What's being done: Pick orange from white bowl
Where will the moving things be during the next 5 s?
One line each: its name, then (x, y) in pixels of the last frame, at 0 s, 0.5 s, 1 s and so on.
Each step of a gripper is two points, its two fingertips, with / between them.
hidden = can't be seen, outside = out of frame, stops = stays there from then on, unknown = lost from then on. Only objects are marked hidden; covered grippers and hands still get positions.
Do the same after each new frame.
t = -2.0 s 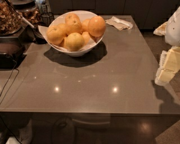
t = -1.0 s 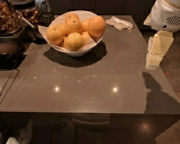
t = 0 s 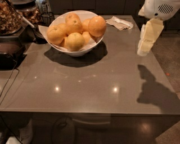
robot gripper: (141, 53)/(139, 14) (132, 38)/(130, 4) (126, 31)/(124, 0) (120, 28)/(119, 0) (109, 27)/(109, 0) (105, 27)/(107, 1) (104, 27)/(106, 2) (103, 29)/(104, 5) (101, 30)/(102, 8) (100, 31)/(101, 11) (98, 33)/(99, 14)

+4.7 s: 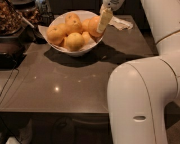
large orange: (97, 26) (97, 26) (97, 26) (97, 26) (97, 26) (97, 26) (97, 26) (95, 19) (94, 18) (96, 17) (94, 22)
robot gripper: (99, 32)/(100, 12) (98, 33)/(99, 14) (97, 35)/(98, 16) (96, 35)/(98, 17) (97, 34)/(97, 18) (97, 33)/(97, 18) (97, 33)/(97, 18) (95, 27)/(94, 12) (94, 26)/(93, 11) (95, 26)/(95, 9) (94, 33)/(94, 14)

